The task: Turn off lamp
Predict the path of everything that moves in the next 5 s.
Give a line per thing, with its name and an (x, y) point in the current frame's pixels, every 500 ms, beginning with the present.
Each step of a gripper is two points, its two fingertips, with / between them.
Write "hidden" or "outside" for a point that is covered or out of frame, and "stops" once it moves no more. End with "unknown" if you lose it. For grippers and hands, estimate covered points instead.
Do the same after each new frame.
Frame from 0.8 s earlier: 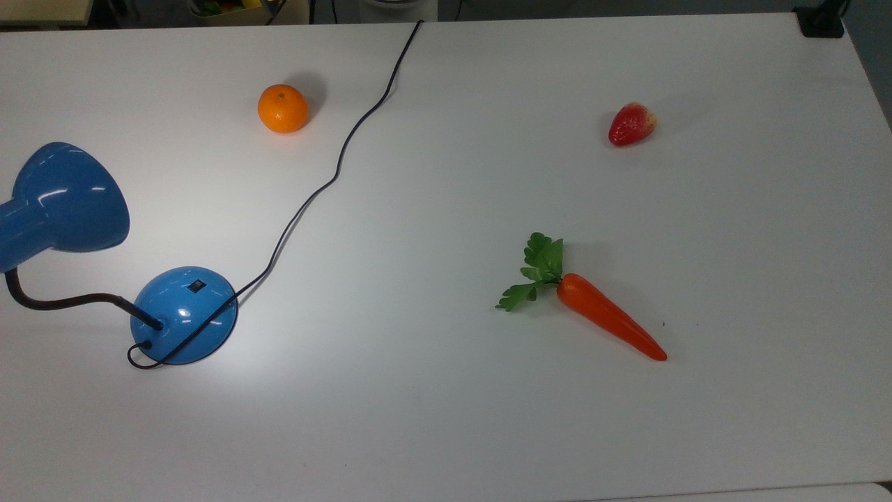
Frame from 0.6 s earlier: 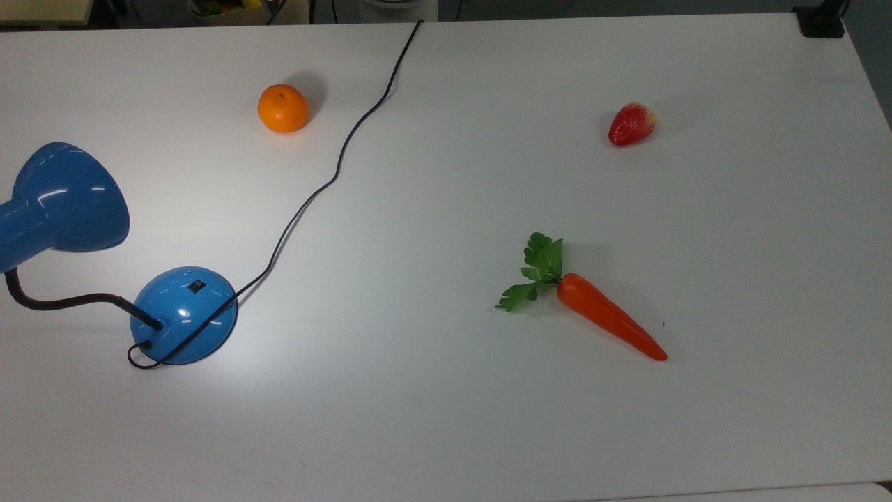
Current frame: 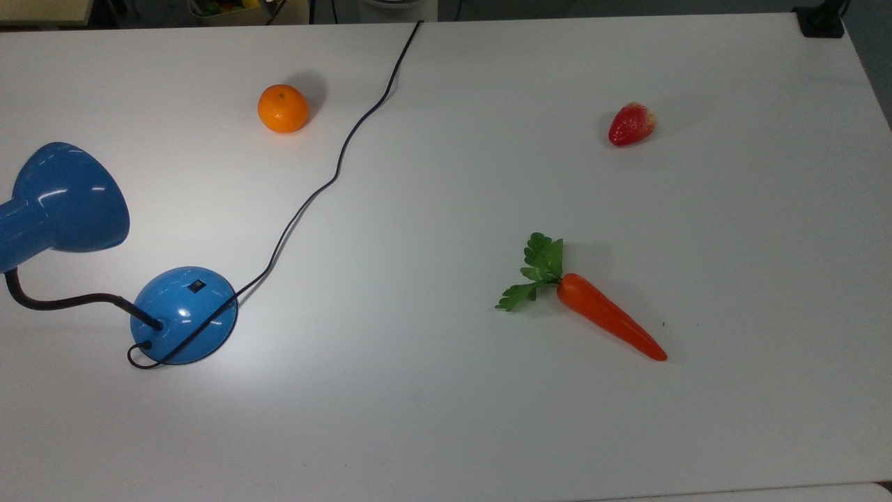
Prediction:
gripper: (205, 8)/(268, 12) (230, 16)/(250, 17) (220, 25)/(227, 25) (197, 95)/(203, 96) (199, 185)/(204, 187) (185, 233)/(189, 235) (181, 265)/(185, 268) (182, 270)/(187, 273) (187, 279)/(191, 281) stops

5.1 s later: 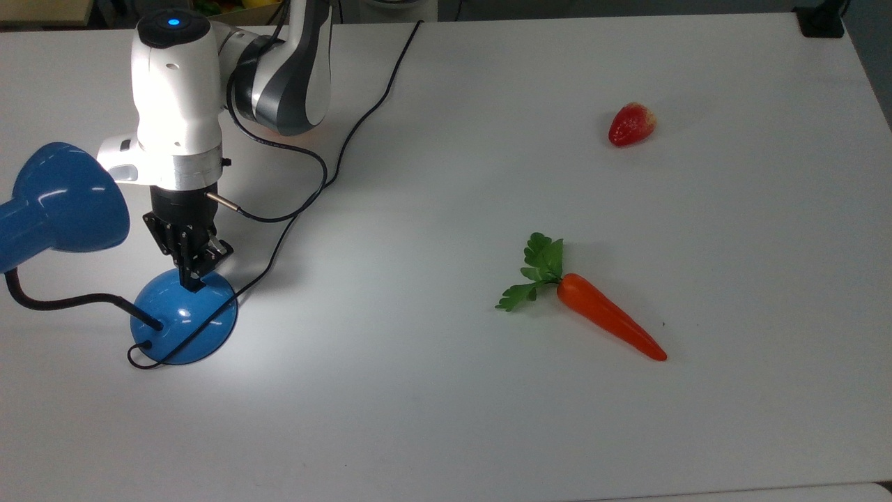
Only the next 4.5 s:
gripper: (190, 285)/(194, 287) (198, 288)/(202, 290) (199, 288)/(203, 290) (202, 288)/(206, 290) (203, 287)/(207, 289) (213, 279)/(218, 281) (218, 269)/(223, 271) (224, 176)/(234, 180) (211, 73)/(256, 80) (206, 45)/(270, 49)

